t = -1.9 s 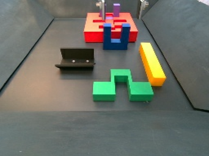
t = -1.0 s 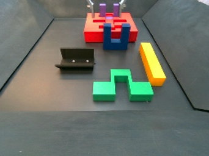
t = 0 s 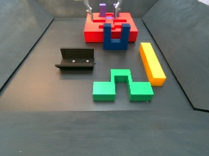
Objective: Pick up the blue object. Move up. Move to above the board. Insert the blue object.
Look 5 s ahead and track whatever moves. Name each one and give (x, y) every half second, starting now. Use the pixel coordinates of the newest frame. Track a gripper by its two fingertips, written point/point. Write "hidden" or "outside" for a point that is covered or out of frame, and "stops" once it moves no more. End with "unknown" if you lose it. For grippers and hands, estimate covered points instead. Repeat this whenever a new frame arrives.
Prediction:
blue U-shaped block: (116, 37) (116, 37) (116, 37) (115, 37) (115, 37) (114, 36) (113, 35) (112, 35) (113, 29) (113, 14) hidden
gripper: (92, 19)/(114, 18) (95, 23)/(117, 22) (93, 25)/(115, 23) (90, 30)/(111, 29) (93, 34)/(114, 33) (99, 33)/(108, 32) (98, 32)/(107, 31) (98, 31)/(107, 31) (98, 31)/(107, 30) (97, 10)/(108, 10) outside

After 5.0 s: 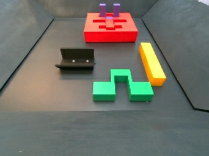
blue U-shaped block: hidden hidden hidden hidden hidden (96, 2) (99, 3) (103, 5) (104, 8) (105, 10) (107, 11)
gripper: outside outside outside outside outside outside (85, 2)/(94, 3) outside (89, 4)/(98, 5) (91, 5)/(99, 6) (94, 6)/(103, 6)

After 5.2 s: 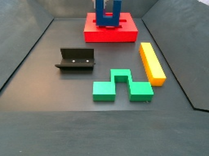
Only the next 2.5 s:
blue U-shaped block: (108, 12) (109, 14) (111, 14) (111, 14) (111, 15) (110, 18)
gripper: (94, 7)/(103, 8) (95, 9)/(104, 10) (97, 8)/(105, 8) (97, 10)/(106, 10) (97, 10)/(106, 11) (97, 14)/(105, 14)

